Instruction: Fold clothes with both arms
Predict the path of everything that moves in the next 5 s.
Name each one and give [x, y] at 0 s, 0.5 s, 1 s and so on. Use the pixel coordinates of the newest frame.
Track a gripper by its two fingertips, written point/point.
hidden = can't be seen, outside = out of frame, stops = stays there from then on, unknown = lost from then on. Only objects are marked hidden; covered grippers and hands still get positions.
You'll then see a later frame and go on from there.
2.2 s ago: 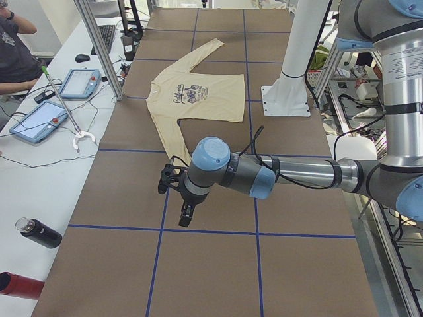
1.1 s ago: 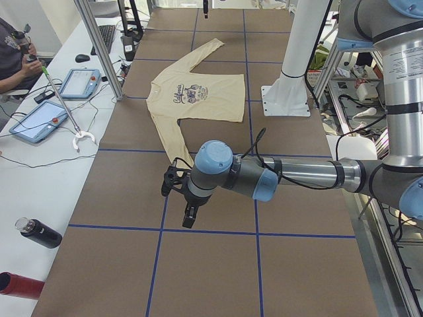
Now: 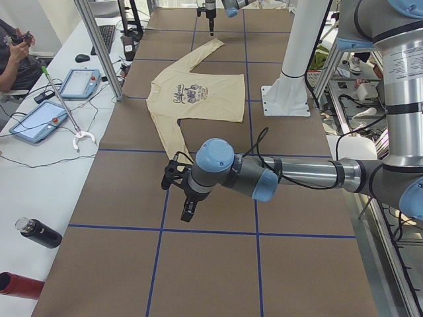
robot's right gripper: [213, 36]/[213, 31] [215, 38]/[215, 34] [217, 40]/[216, 36] [217, 40]/[217, 37] [217, 39]/[217, 39] [215, 38]/[215, 38] [204, 41]/[204, 41] [191, 53]/[191, 53] [175, 64]/[175, 64] [173, 85]/[173, 85] [172, 101]/[172, 101]

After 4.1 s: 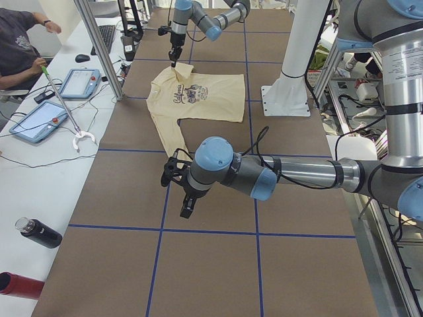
robot's left gripper: [184, 212]/[191, 189] [184, 212]/[191, 189] [185, 210]/[193, 186] [187, 200]/[194, 177] [180, 190]/[186, 170] [182, 189]/[187, 172] [186, 190]/[190, 174] [187, 190]/[190, 177] [186, 190]/[189, 180] stops
robot's right gripper: [174, 69]/[174, 69] [173, 90]/[173, 90] [171, 103]/[171, 103] [166, 104]/[172, 100] [176, 82]/[185, 78] [184, 57]/[191, 53] [189, 47]/[194, 43] stops

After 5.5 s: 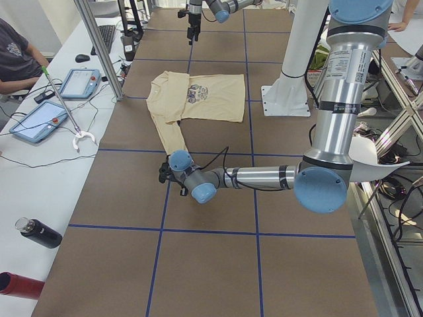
pale yellow long-sleeve shirt: [190, 104] [190, 104] [191, 103] [193, 101] [195, 98] stops
robot's left gripper: [187, 190]/[189, 184] [187, 174]/[187, 174] [181, 126]/[181, 125] [179, 75]/[179, 75] [180, 57]/[180, 56] [187, 61]/[187, 61] [188, 63]/[188, 63] [189, 64]/[186, 55] [191, 70]/[188, 59] [191, 83]/[191, 70] [187, 88]/[187, 76]
robot's right gripper: [191, 46]/[196, 42] [191, 45]/[196, 42] [192, 42]/[197, 38] [194, 37]/[198, 32] [195, 36]/[199, 31] [196, 36]/[199, 31] [196, 37]/[199, 32] [197, 42]/[200, 37] [205, 57]/[210, 54] [223, 69]/[229, 67] [232, 72]/[239, 70]

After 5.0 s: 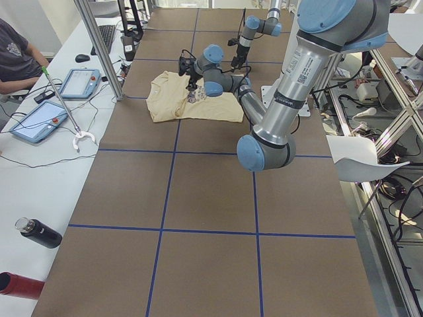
robot's left gripper: [187, 89]/[187, 76] [187, 88]/[187, 75] [187, 91]/[187, 78] [187, 92]/[187, 80] [187, 94]/[187, 81] [186, 93]/[186, 80] [186, 93]/[186, 80] [190, 91]/[189, 78] [218, 112]/[216, 100] [243, 122]/[239, 112] [246, 117]/[242, 107]
robot's right gripper: [232, 72]/[238, 69] [240, 74]/[246, 71] [243, 76]/[248, 73] [244, 76]/[247, 74] [244, 76]/[247, 74] [244, 76]/[247, 74] [245, 75]/[245, 75] [243, 74]/[243, 74] stops

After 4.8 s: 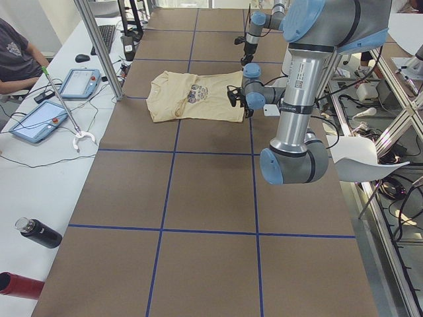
robot's left gripper: [246, 118]/[242, 108] [245, 119]/[241, 109] [244, 122]/[240, 113] [244, 123]/[240, 115] [243, 124]/[240, 117] [242, 120]/[241, 119] [246, 113]/[246, 113] [253, 102]/[253, 102] [254, 99]/[254, 99] [220, 94]/[220, 94] [188, 99]/[188, 99]
robot's right gripper: [244, 72]/[244, 72] [243, 71]/[243, 71] [243, 71]/[243, 71] [243, 71]/[243, 71] [243, 71]/[243, 71] [243, 71]/[243, 71] [245, 69]/[245, 69] [255, 65]/[255, 65] [254, 59]/[254, 59] [228, 56]/[228, 56] [200, 50]/[200, 50]

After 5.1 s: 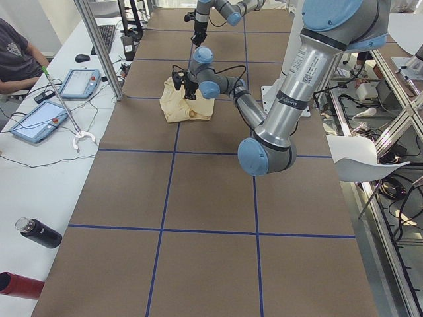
pale yellow long-sleeve shirt: [188, 96] [187, 96] [187, 96] [187, 96] [187, 96] [187, 96] [187, 96] [187, 96] [190, 95] [200, 92] [210, 88]
robot's left gripper: [185, 98]/[185, 98] [171, 106]/[171, 106] [161, 113]/[161, 113] [160, 116]/[160, 116] [160, 116]/[158, 109] [162, 112]/[161, 104] [163, 115]/[161, 107] [163, 115]/[161, 108] [163, 116]/[161, 109] [163, 114]/[162, 106] [168, 108]/[167, 100]
robot's right gripper: [196, 51]/[196, 51] [182, 62]/[182, 62] [177, 68]/[177, 68] [176, 69]/[176, 69] [172, 68]/[176, 66] [187, 61]/[195, 58] [200, 69]/[209, 68] [205, 74]/[213, 72] [207, 76]/[212, 75] [217, 73]/[217, 73] [245, 73]/[245, 73]

